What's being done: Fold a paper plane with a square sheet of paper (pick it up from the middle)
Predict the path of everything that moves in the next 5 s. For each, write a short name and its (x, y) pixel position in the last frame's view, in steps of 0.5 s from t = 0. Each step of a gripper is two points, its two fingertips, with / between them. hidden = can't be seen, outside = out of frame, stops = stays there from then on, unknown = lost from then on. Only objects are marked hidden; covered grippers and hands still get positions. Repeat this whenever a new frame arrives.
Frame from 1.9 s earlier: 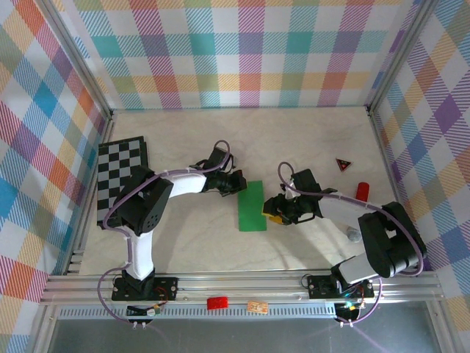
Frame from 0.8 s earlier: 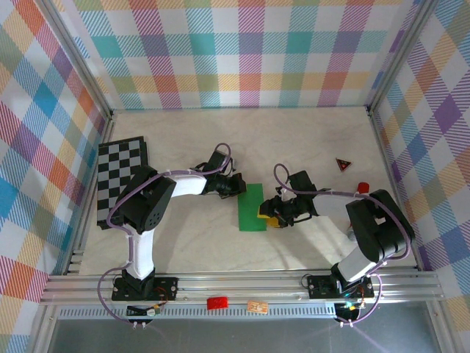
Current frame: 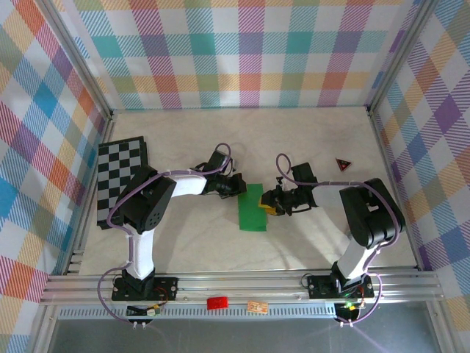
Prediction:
green paper sheet: (251, 207) (251, 206) (250, 201) stops
robot's left gripper: (245, 190)/(245, 190) (245, 191)/(246, 190) (240, 175)/(252, 173) (233, 186)/(240, 186) (243, 201)/(254, 206) (254, 212)/(267, 230) (250, 204)/(262, 221) (252, 207)/(259, 218) (256, 211)/(258, 214) (256, 210)/(257, 210) (258, 208)/(258, 208)
robot's right gripper: (259, 206)/(262, 209) (260, 208)/(261, 209) (259, 202)/(260, 202) (259, 198)/(260, 199) (260, 197)/(260, 198) (260, 198)/(261, 198) (260, 198)/(261, 198) (260, 198)/(261, 198) (259, 197)/(261, 199) (276, 187)/(281, 192) (281, 197)/(285, 201)

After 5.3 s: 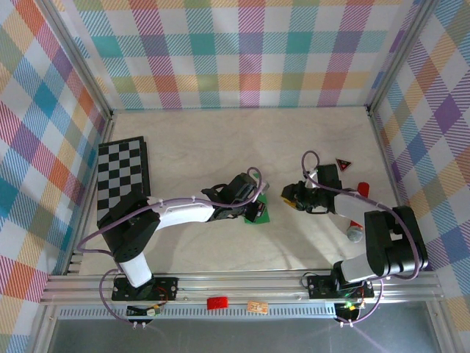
robot's right gripper: (281, 196)/(286, 200) (279, 203)/(280, 204) (270, 213)/(270, 213) (270, 216)/(270, 216) (269, 216)/(270, 216) (269, 216)/(270, 216) (270, 216)/(270, 216) (270, 208)/(270, 208) (268, 212)/(268, 213) stops

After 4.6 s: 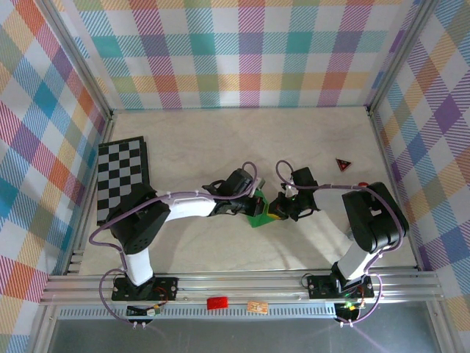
robot's left gripper: (262, 207)/(262, 207) (256, 206)/(256, 207) (251, 206)/(252, 206) (249, 207)/(249, 207) (248, 207)/(248, 207) (246, 207)/(247, 207) (246, 208)/(246, 208) (246, 208)/(246, 208) (246, 208)/(246, 208) (247, 207)/(247, 207) (250, 207)/(250, 207)
robot's right gripper: (269, 214)/(270, 214) (269, 214)/(269, 214) (269, 214)/(269, 214) (269, 214)/(269, 214) (269, 214)/(269, 214) (269, 214)/(269, 214) (269, 214)/(269, 214) (269, 214)/(269, 214) (269, 214)/(269, 214) (268, 213)/(269, 214) (266, 204)/(267, 204)

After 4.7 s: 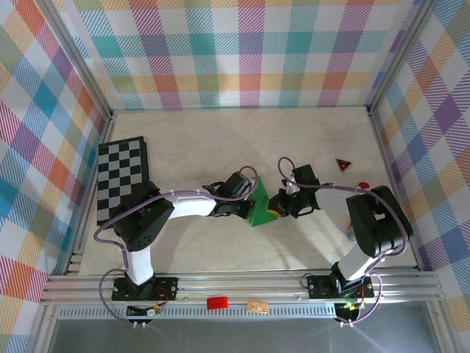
robot's right gripper: (268, 210)/(269, 210) (264, 202)/(264, 202) (259, 202)/(260, 202) (262, 206)/(262, 206) (262, 203)/(262, 203) (264, 203)/(264, 204) (269, 201)/(269, 201) (270, 196)/(270, 196) (271, 197)/(272, 198) (262, 203)/(262, 203) (263, 206)/(263, 206)

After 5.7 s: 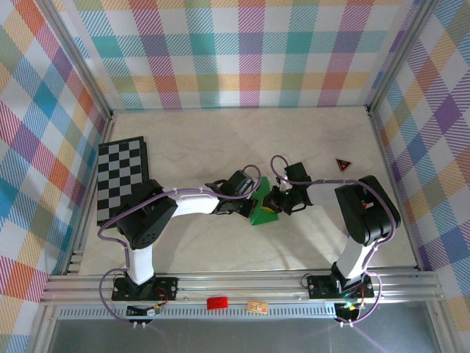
robot's left gripper: (251, 206)/(252, 206) (243, 201)/(251, 203) (260, 211)/(260, 211) (263, 213)/(263, 213) (260, 215)/(261, 215) (260, 217)/(260, 217) (256, 221)/(257, 221) (254, 223)/(254, 223) (251, 227)/(251, 227) (254, 218)/(255, 218) (259, 217)/(259, 217)

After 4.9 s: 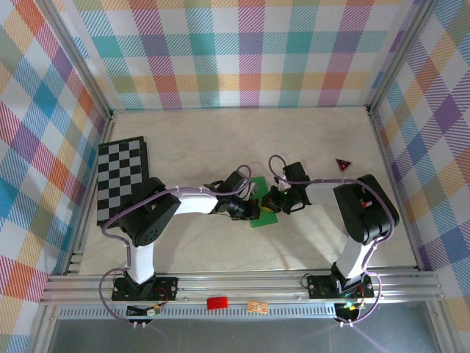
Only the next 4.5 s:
robot's left gripper: (259, 217)/(259, 217) (255, 220)/(255, 220) (255, 220)/(255, 220) (255, 220)/(255, 220) (255, 219)/(256, 219) (253, 221)/(254, 221) (244, 228)/(244, 228) (253, 223)/(253, 223) (245, 229)/(246, 230) (254, 218)/(254, 218)
robot's right gripper: (262, 208)/(262, 208) (263, 207)/(263, 208) (260, 211)/(261, 211) (271, 200)/(271, 201) (261, 204)/(261, 204) (263, 208)/(263, 209) stops

